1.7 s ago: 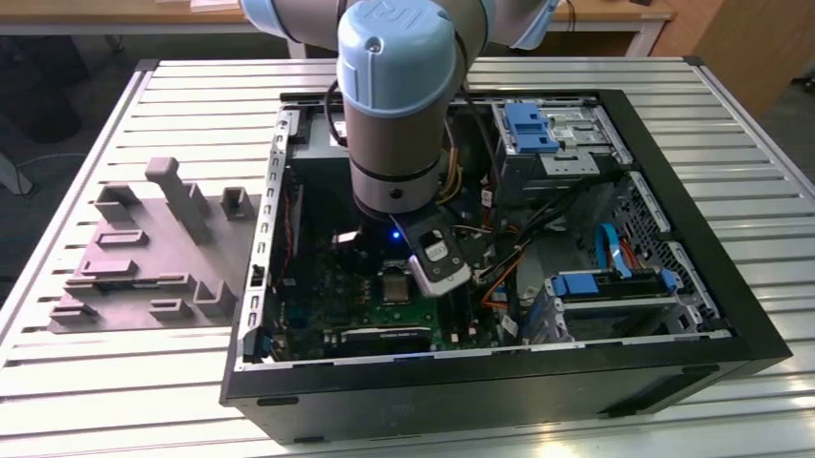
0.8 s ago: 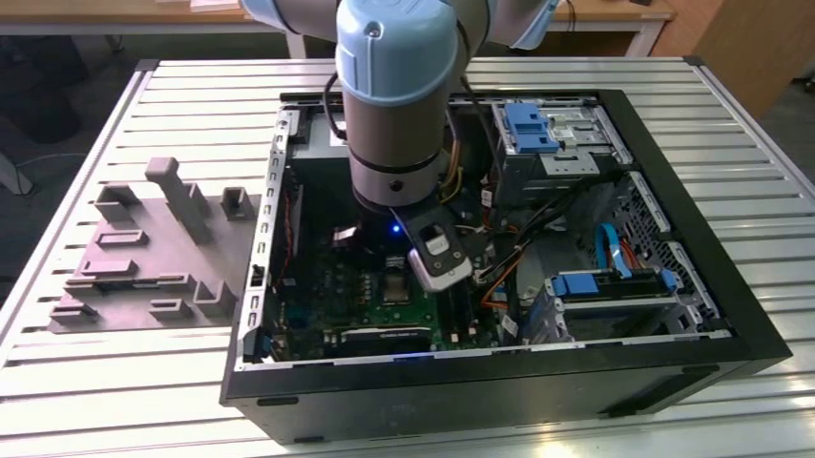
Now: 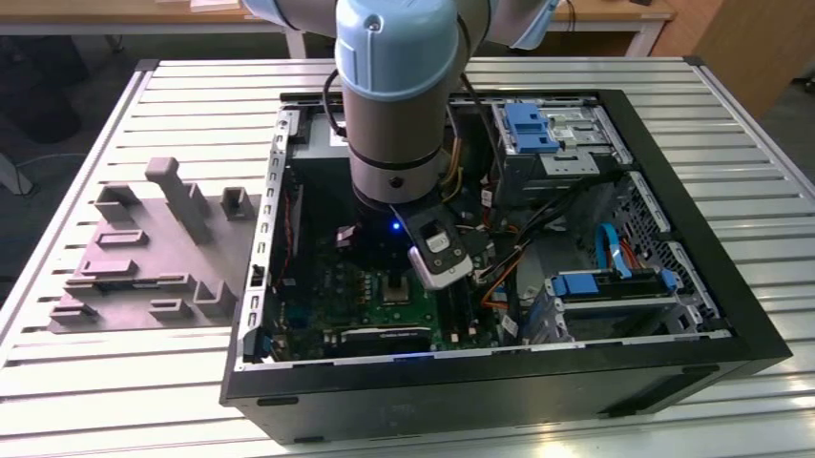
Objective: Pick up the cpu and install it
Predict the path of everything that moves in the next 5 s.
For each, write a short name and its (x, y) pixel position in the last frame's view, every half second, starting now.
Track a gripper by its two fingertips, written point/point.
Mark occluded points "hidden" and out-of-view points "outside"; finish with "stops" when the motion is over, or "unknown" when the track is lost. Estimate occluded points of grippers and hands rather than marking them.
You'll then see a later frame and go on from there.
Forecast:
gripper: (403, 287)/(401, 287) (402, 287)/(402, 287) (402, 286)/(402, 286) (402, 286)/(402, 286) (402, 283)/(402, 283) (402, 278)/(401, 278) (402, 272)/(401, 272) stops

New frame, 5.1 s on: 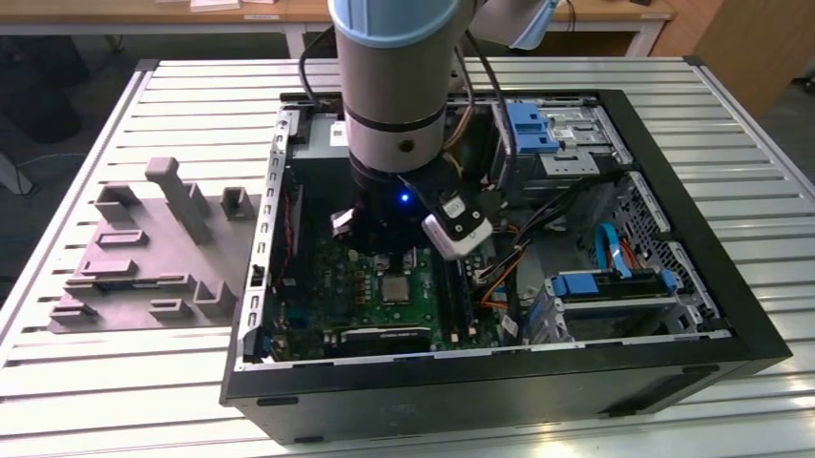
gripper: (402, 271)/(402, 271) (405, 266)/(405, 266) (408, 260)/(407, 260) (408, 260)/(407, 260) (408, 261)/(407, 261) (408, 261)/(408, 261) (416, 259)/(416, 259) (423, 256)/(422, 256) stops

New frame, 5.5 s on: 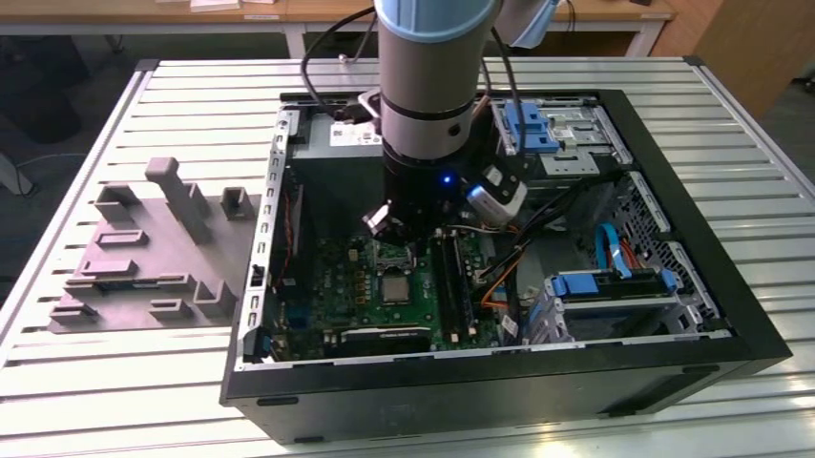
gripper: (424, 256)/(423, 256) (423, 248)/(422, 248) (422, 237)/(421, 237) stops

